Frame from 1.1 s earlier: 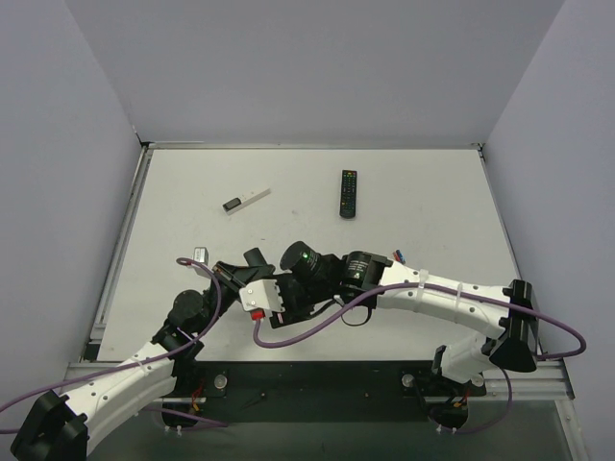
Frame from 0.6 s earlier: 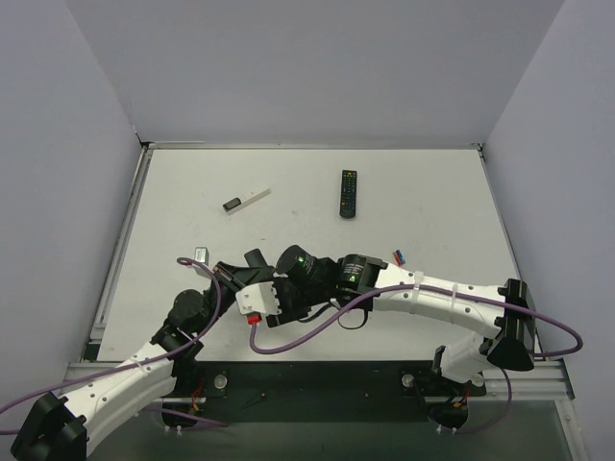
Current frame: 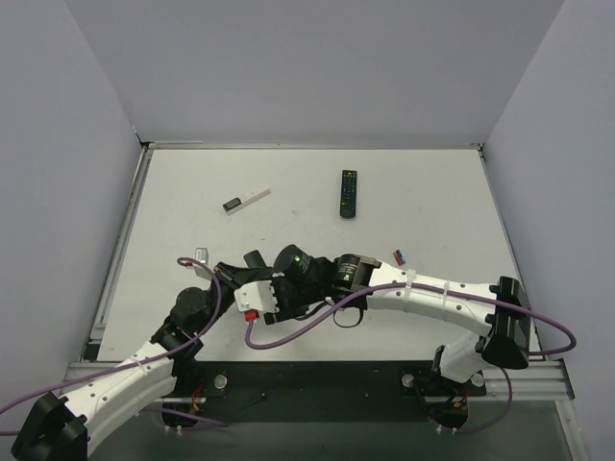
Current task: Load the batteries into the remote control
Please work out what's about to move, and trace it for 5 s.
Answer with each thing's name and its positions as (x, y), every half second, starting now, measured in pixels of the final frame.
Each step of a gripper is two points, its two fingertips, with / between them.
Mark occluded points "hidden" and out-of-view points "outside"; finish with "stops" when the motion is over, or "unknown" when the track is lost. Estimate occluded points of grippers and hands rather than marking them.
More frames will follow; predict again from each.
slim black remote control: (265, 281) (267, 282) (268, 279) (266, 279) (275, 275) (321, 259) (367, 242) (424, 242) (444, 250) stops
robot's left gripper: (272, 271)/(273, 268) (274, 272)/(275, 269) (275, 267)/(276, 265) (274, 267)/(276, 265) (270, 269)/(273, 266) (258, 266)/(267, 259) (209, 251)/(234, 247) (206, 249)/(241, 249) (189, 249)/(223, 244) (171, 248)/(205, 240) (148, 251)/(183, 239)
robot's right gripper: (274, 308)/(272, 297) (276, 307)/(273, 294) (282, 293)/(293, 258) (269, 295)/(291, 272) (265, 305)/(281, 290) (288, 292)/(295, 286) (351, 264)/(360, 262) (427, 253)/(436, 257) (427, 257)/(450, 268) (450, 215)/(482, 235) (481, 237)/(514, 262)

